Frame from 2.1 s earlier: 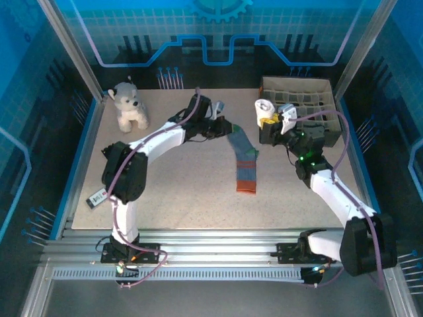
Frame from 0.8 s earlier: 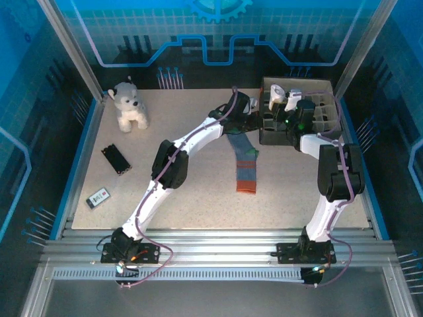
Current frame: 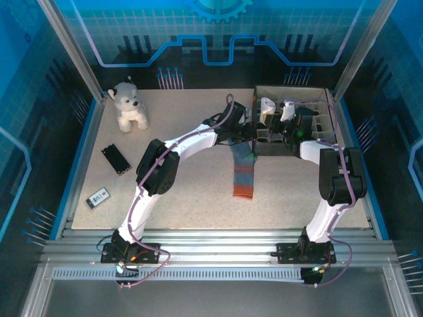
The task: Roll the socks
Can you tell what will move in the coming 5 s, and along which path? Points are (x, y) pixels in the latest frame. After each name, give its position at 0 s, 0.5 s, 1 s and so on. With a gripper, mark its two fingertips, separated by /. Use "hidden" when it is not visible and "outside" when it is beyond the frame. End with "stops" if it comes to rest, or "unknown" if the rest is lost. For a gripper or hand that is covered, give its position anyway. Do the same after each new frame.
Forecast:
rolled white sock: (266, 110) (262, 112) (263, 114) (261, 118) (260, 121) stops
robot's left gripper: (255, 136)/(255, 136) (255, 136)/(255, 136) (255, 136)/(255, 136) (254, 136)/(254, 136) (251, 136)/(251, 136) (253, 135)/(253, 135) (254, 135)/(258, 134) (238, 128)/(242, 127) (224, 185)/(227, 184) (230, 189)/(233, 188) (232, 193)/(235, 192)
robot's right gripper: (266, 116)/(268, 116) (261, 118)/(263, 118) (262, 122)/(265, 122) (259, 124)/(262, 124) (256, 125)/(268, 125) (257, 119)/(270, 119) (263, 111)/(276, 112) (271, 128)/(283, 129) (256, 183)/(266, 184) (249, 187)/(256, 188) (246, 189)/(251, 189)

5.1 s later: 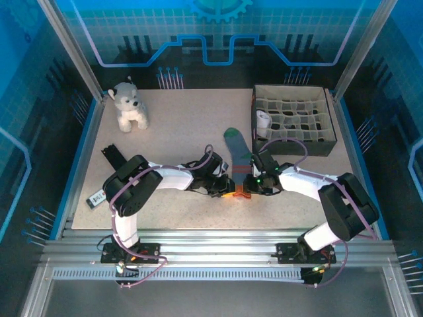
blue sock with orange cuff: (241, 162) (239, 163) (239, 164) (239, 164) (239, 165) (239, 165) (238, 166) (237, 164) (237, 163) (233, 163) (227, 164)
robot's left gripper: (232, 193)/(235, 192) (220, 175)/(224, 177) (218, 181)/(219, 189) (225, 191)/(224, 197) (230, 192)/(229, 199) (233, 192)/(232, 199) (230, 196)/(230, 196) (222, 190)/(222, 190) (224, 185)/(224, 185) (224, 178)/(224, 178) (209, 180)/(209, 180)
robot's right gripper: (245, 189)/(250, 189) (243, 191)/(248, 192) (245, 181)/(254, 180) (250, 175)/(260, 168) (248, 185)/(257, 173) (246, 187)/(254, 174) (244, 187)/(251, 174) (242, 193)/(248, 179) (237, 202)/(240, 187) (226, 193)/(230, 179) (221, 180)/(231, 170)

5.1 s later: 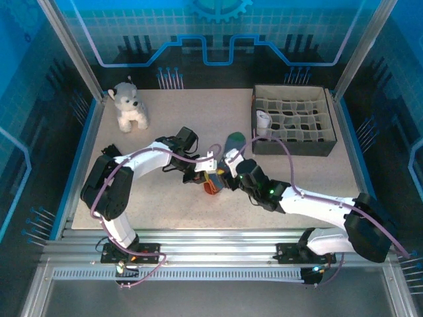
blue sock with orange cuff: (226, 164) (225, 165) (222, 164) (218, 160) (216, 157) (216, 156) (216, 156) (216, 155) (216, 155) stops
robot's left gripper: (207, 180)/(207, 180) (204, 180)/(204, 180) (204, 182)/(204, 182) (204, 181)/(204, 181) (205, 182)/(205, 182) (206, 178)/(206, 178) (206, 178)/(206, 178) (206, 176)/(206, 176) (206, 175)/(206, 175) (205, 175)/(205, 175) (204, 169)/(205, 172)
robot's right gripper: (221, 171)/(233, 162) (229, 157)/(242, 157) (232, 156)/(240, 156) (218, 143)/(225, 143) (222, 148)/(230, 145) (215, 189)/(222, 180) (210, 187)/(217, 175) (210, 189)/(216, 178) (210, 187)/(214, 180) (213, 183)/(213, 183) (215, 172)/(215, 172)

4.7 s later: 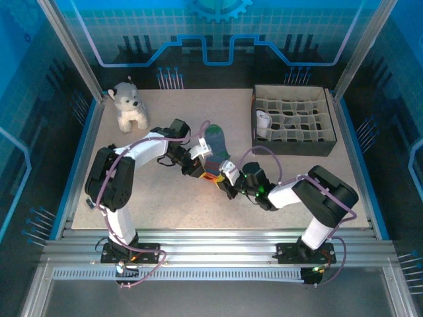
robot's left gripper: (204, 173)/(205, 174) (202, 169)/(203, 173) (206, 172)/(207, 177) (214, 174)/(215, 179) (214, 173)/(218, 178) (216, 176)/(219, 181) (220, 182)/(220, 182) stops
robot's right gripper: (216, 180)/(216, 180) (217, 177)/(217, 177) (219, 179)/(220, 179) (223, 180)/(224, 180) (226, 181)/(226, 181) (227, 183)/(227, 183) (227, 184)/(227, 184) (226, 184)/(228, 183) (229, 183)/(234, 180) (228, 181)/(232, 172) (229, 194)/(228, 183)

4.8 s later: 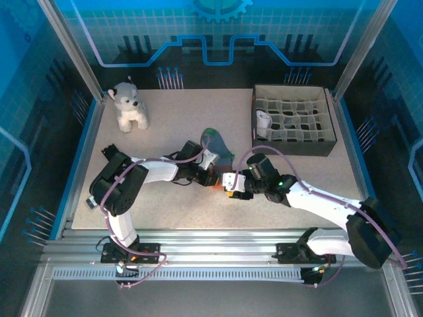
blue sock with orange cuff: (219, 158) (218, 158) (218, 158) (218, 158) (216, 159) (217, 166) (220, 170) stops
robot's left gripper: (217, 181)/(217, 181) (216, 181)/(216, 181) (216, 181)/(216, 181) (215, 182)/(215, 182) (214, 182)/(214, 182) (210, 183)/(212, 184) (203, 173)/(207, 177) (214, 183)/(216, 190) (219, 190)/(221, 200) (222, 190)/(224, 200) (222, 198)/(222, 198)
robot's right gripper: (228, 191)/(229, 179) (230, 194)/(228, 183) (228, 190)/(226, 179) (227, 187)/(226, 182) (225, 183)/(225, 182) (226, 193)/(226, 193) (230, 198)/(230, 197) stops

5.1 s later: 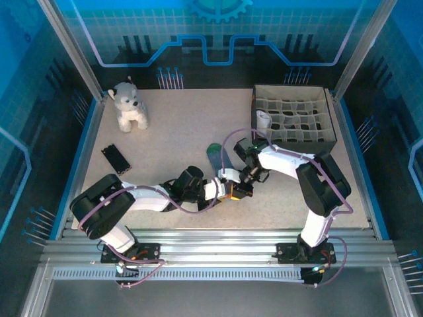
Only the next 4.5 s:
robot's left gripper: (222, 198)/(222, 198) (224, 199)/(224, 199) (223, 198)/(223, 198) (224, 197)/(224, 197) (225, 197)/(225, 197) (224, 196)/(224, 196) (218, 192)/(220, 193) (216, 187)/(218, 193) (215, 191)/(214, 198) (220, 195)/(218, 201)
robot's right gripper: (233, 197)/(233, 197) (236, 191)/(237, 186) (234, 185)/(239, 180) (230, 194)/(237, 190) (231, 195)/(238, 191) (230, 194)/(237, 191) (226, 191)/(233, 189) stops

